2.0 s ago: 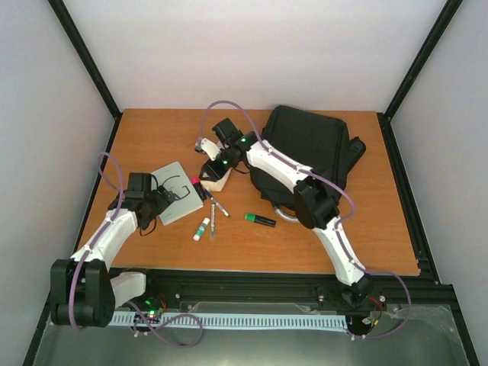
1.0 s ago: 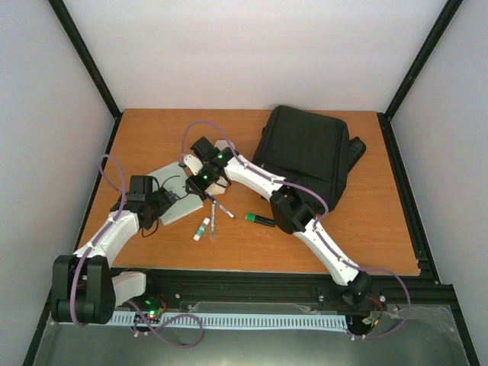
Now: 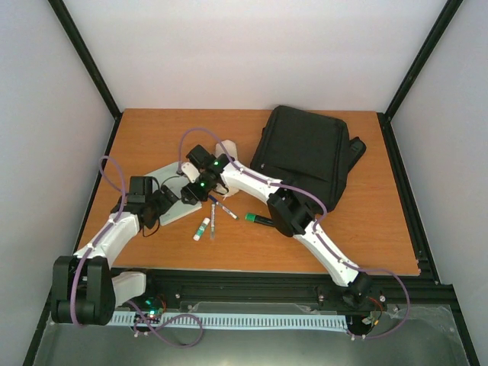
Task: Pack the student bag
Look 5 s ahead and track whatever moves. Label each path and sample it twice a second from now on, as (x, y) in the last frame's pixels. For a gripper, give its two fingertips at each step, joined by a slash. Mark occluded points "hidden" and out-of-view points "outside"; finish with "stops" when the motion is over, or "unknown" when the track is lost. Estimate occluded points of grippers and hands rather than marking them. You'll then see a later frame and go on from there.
pale green book: (172, 193) (172, 193) (172, 200) (177, 205) (180, 205) (181, 206) (182, 204) (184, 200) (185, 195) (187, 194) (189, 192)
robot's left gripper: (155, 214)/(173, 195) (157, 218)/(174, 200) (163, 224)/(176, 210) (168, 228)/(182, 212) (154, 218)/(174, 199) (154, 213)/(172, 196) (158, 218)/(173, 205) (167, 210)/(179, 198) (170, 205)/(181, 192) (176, 202)/(184, 189) (179, 205)/(185, 192)
robot's right gripper: (183, 203)/(195, 193) (187, 199)/(194, 194) (193, 203)/(197, 199) (200, 212)/(204, 208) (192, 196)/(197, 190) (191, 196)/(197, 192) (193, 194)/(197, 192) (195, 186)/(198, 184) (193, 184)/(196, 182) (191, 182)/(194, 180) (189, 182)/(192, 180)

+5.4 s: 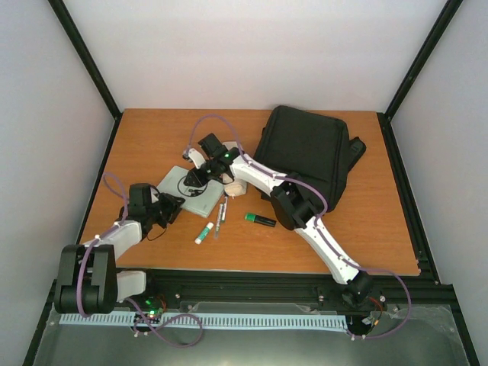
pale green book: (190, 191) (191, 197) (191, 198) (192, 196) (193, 192) (194, 191) (190, 193) (189, 193) (194, 185) (200, 178) (223, 170)
robot's left gripper: (181, 206)/(184, 199) (173, 190)/(178, 182) (167, 210)/(176, 195) (169, 214)/(178, 198) (173, 201)/(181, 186) (178, 203)/(185, 188) (175, 204)/(182, 188) (175, 203)/(178, 196) (173, 200)/(174, 196) (171, 175)/(173, 172) (207, 170)/(210, 168)
robot's right gripper: (185, 187)/(188, 185) (181, 193)/(186, 190) (183, 191)/(191, 184) (193, 185)/(204, 177) (198, 184)/(204, 179) (196, 182)/(202, 178) (192, 185)/(198, 183) (190, 188)/(196, 186) (191, 188)/(198, 186) (229, 130)/(237, 126) (293, 154)/(302, 152)

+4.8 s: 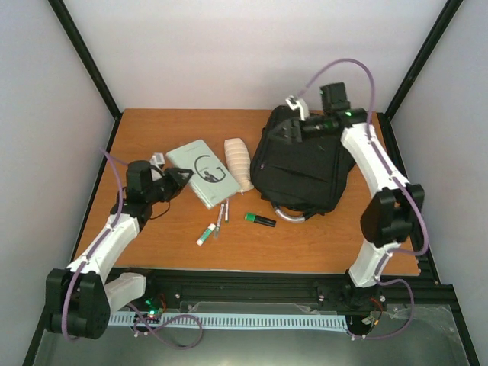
pale green book: (203, 173) (245, 171) (271, 169) (286, 164) (295, 160) (319, 154) (343, 152) (350, 152) (357, 153) (367, 155) (372, 156)
robot's left gripper: (190, 175)/(193, 172) (231, 167)/(233, 166) (258, 161)/(259, 161) (269, 156)/(270, 157) (274, 153)/(275, 152) (265, 158)/(280, 159) (284, 156)/(304, 173) (277, 128)/(303, 143) (264, 122)/(285, 135) (307, 181)/(311, 196) (308, 194)/(310, 209)
robot's right gripper: (269, 136)/(277, 133) (299, 179)/(310, 176) (297, 183)/(303, 177) (299, 185)/(299, 181) (303, 180)/(303, 180) (324, 172)/(326, 172) (346, 172)/(349, 172) (351, 172)/(354, 172) (352, 172)/(356, 172) (364, 173)/(368, 174) (368, 174)/(371, 175)

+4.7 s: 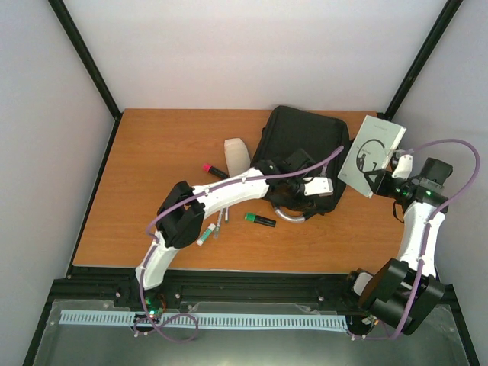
pale green book: (371, 156) (372, 156) (372, 156) (371, 156) (376, 153) (377, 151) (356, 161) (329, 176) (307, 191) (302, 188) (304, 181)
black backpack: (303, 162) (303, 162) (303, 162) (304, 162) (306, 161) (305, 155) (302, 149) (302, 148) (303, 149) (303, 151) (302, 153)
robot's left gripper: (311, 191)/(313, 206) (306, 195)/(307, 210) (294, 189)/(294, 206) (288, 193)/(288, 201) (299, 189)/(299, 189) (299, 157)/(299, 157) (296, 135)/(296, 135) (296, 133)/(296, 133) (297, 132)/(297, 132) (297, 138)/(297, 138) (302, 141)/(302, 141)
robot's right gripper: (367, 174)/(371, 175) (367, 174)/(371, 175) (367, 173)/(371, 175) (367, 174)/(371, 175) (370, 174)/(374, 176) (379, 165)/(383, 167) (360, 178)/(362, 180) (326, 196)/(328, 198) (312, 210)/(314, 212) (310, 198)/(312, 200) (315, 191)/(316, 194)

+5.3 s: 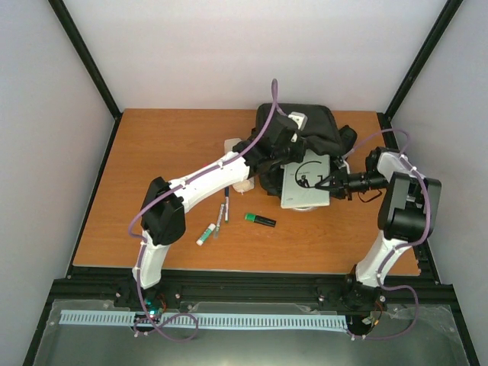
pale green book: (306, 178) (306, 181) (306, 183) (306, 186) (305, 187) (303, 185) (302, 180) (301, 175) (300, 169) stops
black backpack: (301, 154) (300, 155) (300, 156) (299, 157) (299, 158) (298, 159) (297, 161) stops
robot's left gripper: (304, 143)/(304, 143) (305, 145)/(305, 145) (305, 148)/(305, 148) (303, 151)/(303, 151) (302, 153)/(302, 153) (303, 152)/(303, 152) (306, 153)/(306, 153) (308, 155)/(308, 155) (309, 158)/(309, 158) (305, 156)/(305, 156) (305, 160)/(305, 160)
robot's right gripper: (316, 187)/(317, 189) (315, 186)/(315, 189) (316, 188)/(322, 198) (328, 190)/(341, 190) (324, 219)/(333, 203) (312, 214)/(315, 198) (311, 199)/(314, 187) (305, 174)/(309, 164) (303, 188)/(307, 170) (304, 182)/(307, 165) (304, 197)/(306, 176)

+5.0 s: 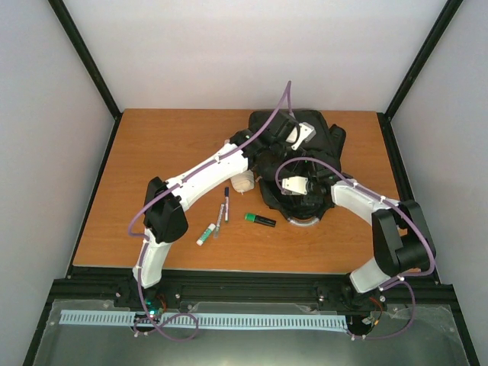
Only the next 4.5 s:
robot's left gripper: (305, 160)/(305, 160) (300, 157)/(300, 157) (300, 160)/(300, 160) (313, 168)/(313, 168) (311, 183)/(311, 183) (300, 186)/(307, 193) (265, 152)/(290, 164) (221, 158)/(249, 163) (199, 164)/(223, 159) (219, 164)/(231, 159)
robot's right gripper: (305, 197)/(306, 176) (305, 179)/(307, 164) (304, 175)/(308, 161) (302, 221)/(308, 200) (301, 229)/(309, 208) (309, 182)/(332, 164) (306, 141)/(335, 125) (292, 154)/(315, 136) (299, 168)/(322, 152) (300, 181)/(317, 166)

